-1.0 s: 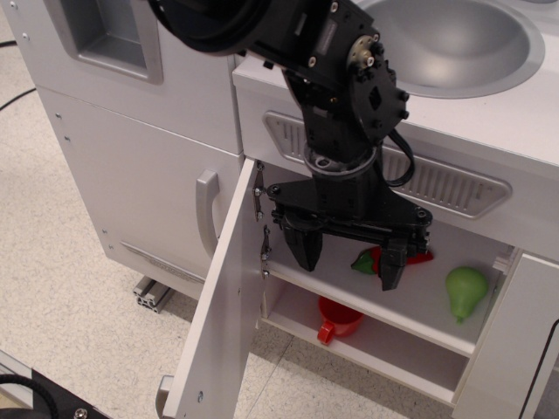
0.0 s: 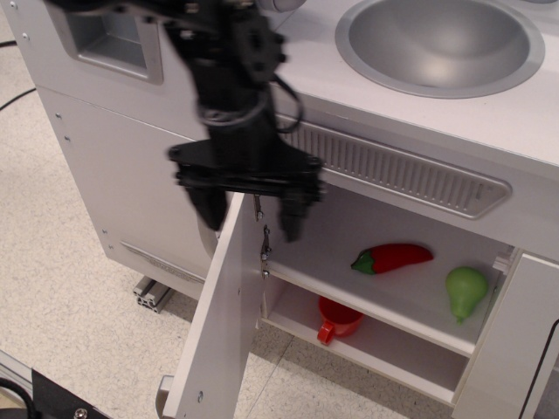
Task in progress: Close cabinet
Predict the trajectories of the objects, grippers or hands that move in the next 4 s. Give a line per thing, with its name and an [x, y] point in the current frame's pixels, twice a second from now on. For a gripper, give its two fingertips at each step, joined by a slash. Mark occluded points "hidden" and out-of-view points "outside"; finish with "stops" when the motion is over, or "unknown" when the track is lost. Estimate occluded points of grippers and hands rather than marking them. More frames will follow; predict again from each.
white cabinet door: [224, 325] [224, 325] [244, 334] [300, 327] [343, 303] [343, 303] [343, 303] [355, 285] [368, 267]
black robot gripper: [215, 229]/[291, 240] [189, 266]/[262, 273] [215, 308]/[291, 313] [293, 333]/[371, 336] [369, 313]/[450, 312] [308, 326]/[389, 340] [275, 347]/[347, 369] [316, 323]/[385, 338] [356, 299]/[424, 306]

